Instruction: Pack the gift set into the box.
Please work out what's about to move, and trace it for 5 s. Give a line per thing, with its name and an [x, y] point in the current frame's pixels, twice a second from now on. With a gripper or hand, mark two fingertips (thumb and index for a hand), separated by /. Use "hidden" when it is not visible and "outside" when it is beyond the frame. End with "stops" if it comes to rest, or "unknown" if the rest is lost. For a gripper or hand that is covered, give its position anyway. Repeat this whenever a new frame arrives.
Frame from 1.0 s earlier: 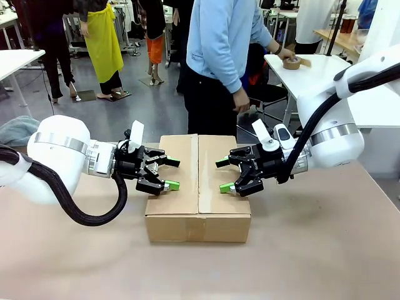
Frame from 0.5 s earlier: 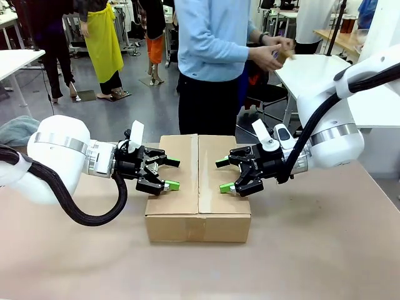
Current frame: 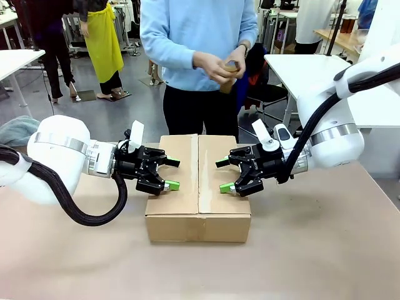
brown packing tape roll: [228, 77] [213, 89] [205, 99] [201, 113] [200, 114] [200, 116] [200, 118] [201, 121] [202, 124] [221, 130] hidden
hand on the left: [236, 69]/[234, 76] [204, 87]/[200, 92] [200, 179]/[196, 187] [200, 223]/[193, 232] [208, 200]/[198, 217] [216, 176]/[203, 203] [221, 157]/[206, 188] [221, 144]/[206, 172] [220, 130]/[206, 156] [219, 135]/[207, 149] [198, 139]/[190, 147]
hand on the right: [224, 64]/[236, 76] [210, 71]/[221, 84] [203, 84]/[212, 99] [199, 101]/[209, 114] [198, 104]/[208, 116] [197, 107]/[207, 119] [197, 110]/[207, 121] [198, 112]/[207, 123] [200, 115]/[207, 125] [217, 125]/[226, 133] [231, 133]/[238, 140]

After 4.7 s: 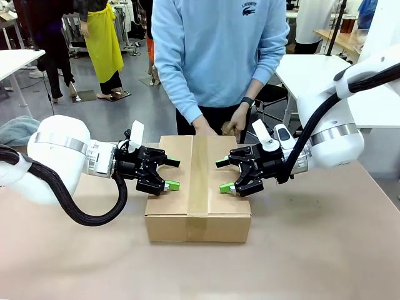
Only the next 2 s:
hand on the left: [218, 139]/[208, 148] [184, 139]/[178, 147] [174, 139]/[170, 147] [171, 139]/[166, 146] [167, 139]/[162, 146]
hand on the right: [226, 130]/[236, 137] [234, 136]/[240, 142] [238, 138]/[244, 144] [241, 140]/[248, 146] [244, 142]/[251, 148]
robot's left gripper: [180, 188]/[181, 165] [180, 188]/[181, 165] [176, 181]/[178, 157] [71, 147]/[82, 115] [54, 143]/[63, 112]
robot's right gripper: [215, 167]/[218, 189] [215, 167]/[218, 189] [217, 156]/[223, 179] [322, 123]/[327, 146] [335, 120]/[337, 141]

